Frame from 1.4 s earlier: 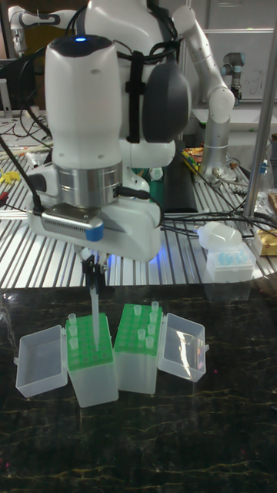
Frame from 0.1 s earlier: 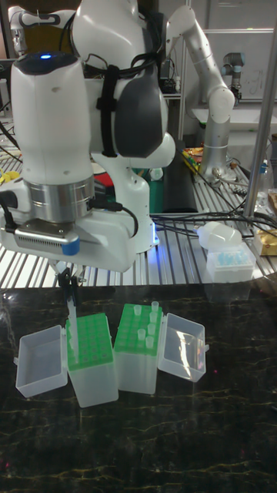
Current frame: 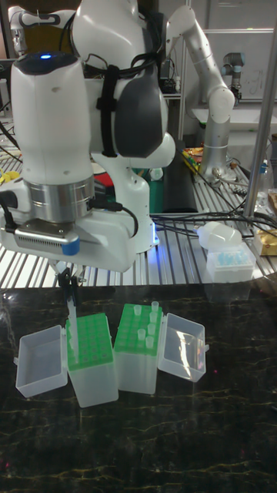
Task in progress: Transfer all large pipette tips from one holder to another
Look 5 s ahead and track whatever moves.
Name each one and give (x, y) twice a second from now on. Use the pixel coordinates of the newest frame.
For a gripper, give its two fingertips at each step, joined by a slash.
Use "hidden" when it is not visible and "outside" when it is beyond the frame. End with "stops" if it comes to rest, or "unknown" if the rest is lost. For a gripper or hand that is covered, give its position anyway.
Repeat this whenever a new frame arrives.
large translucent pipette tip: (74, 330) (74, 333) (75, 336) (76, 341) (79, 359) (81, 373) stops
black two-finger gripper: (67, 302)/(77, 306) (67, 306)/(78, 310) (68, 310)/(79, 313) (67, 312)/(81, 316) (59, 308)/(90, 317) (54, 305)/(99, 318) (61, 300)/(104, 315) (69, 295)/(110, 311) (77, 289)/(117, 308) (91, 280)/(124, 303) (105, 274)/(134, 301)

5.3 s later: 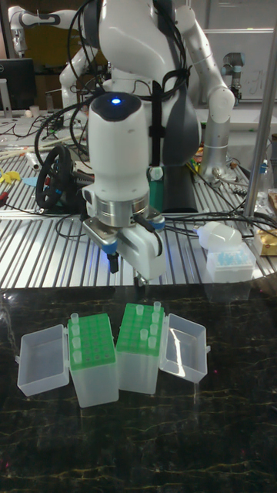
black two-finger gripper: (114, 272)/(140, 300) (118, 276)/(140, 300) (121, 279)/(141, 301) (124, 283)/(141, 302) (128, 286)/(141, 302) (131, 290)/(141, 303) (135, 294)/(141, 304) (134, 295)/(141, 307) (134, 295)/(142, 311) (133, 292)/(143, 317) (132, 291)/(144, 318)

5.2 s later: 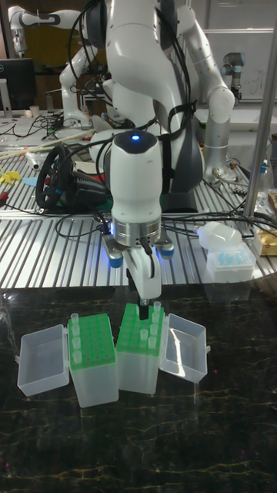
large translucent pipette tip: (139, 331) (139, 331) (139, 331) (139, 331) (139, 331) (139, 330) (139, 330) (139, 330) (139, 327) (139, 321) (138, 314)
black two-finger gripper: (132, 290)/(144, 319) (134, 293)/(145, 321) (134, 295)/(144, 321) (135, 296)/(143, 320) (135, 298)/(143, 318) (136, 300)/(142, 316) (136, 301)/(141, 314) (137, 303)/(141, 313) (137, 301)/(141, 309) (137, 295)/(141, 301) (137, 288)/(142, 294)

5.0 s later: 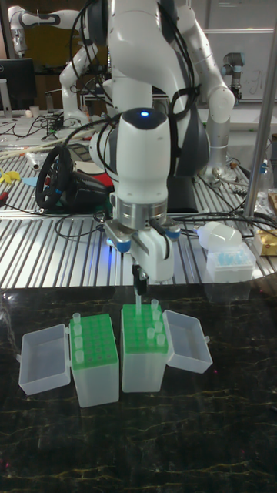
large translucent pipette tip: (138, 314) (136, 305) (138, 297) (138, 291) (136, 285) (134, 283) (131, 282) (127, 284) (122, 285) (114, 284) (105, 283)
black two-finger gripper: (137, 288)/(142, 294) (134, 278)/(139, 284) (135, 269)/(142, 275) (134, 262)/(142, 268) (132, 257)/(140, 262) (129, 255)/(138, 259) (126, 253)/(135, 257) (122, 255)/(131, 259) (116, 256)/(126, 260) (106, 255)/(117, 258) (97, 254)/(107, 257)

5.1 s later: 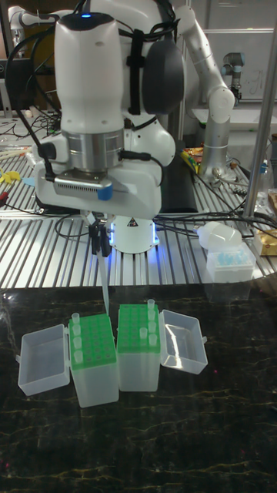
large translucent pipette tip: (103, 282) (97, 282) (88, 281) (80, 280) (79, 286) (79, 288) (80, 290) (80, 294) (81, 298) (81, 303) (81, 307)
black two-finger gripper: (95, 254)/(106, 256) (88, 254)/(99, 256) (79, 254)/(90, 256) (70, 253)/(81, 255) (70, 260)/(80, 261) (70, 261)/(81, 263) (71, 263)/(81, 265) (71, 268)/(82, 270) (71, 272)/(82, 274) (72, 277)/(83, 279) (72, 282)/(83, 284)

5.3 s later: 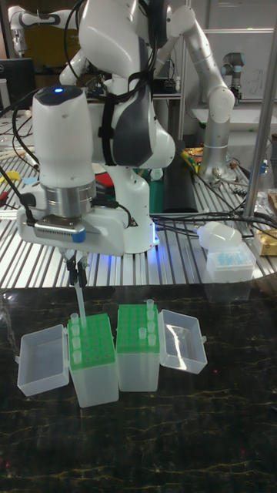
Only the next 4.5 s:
large translucent pipette tip: (81, 310) (84, 321) (86, 332) (88, 343) stops
black two-finger gripper: (73, 285)/(84, 286) (67, 283)/(89, 288) (62, 282)/(95, 289) (57, 281)/(100, 290) (63, 276)/(104, 288) (75, 271)/(111, 288) (89, 267)/(119, 289) (99, 268)/(125, 292) (113, 271)/(133, 298) (126, 274)/(141, 304)

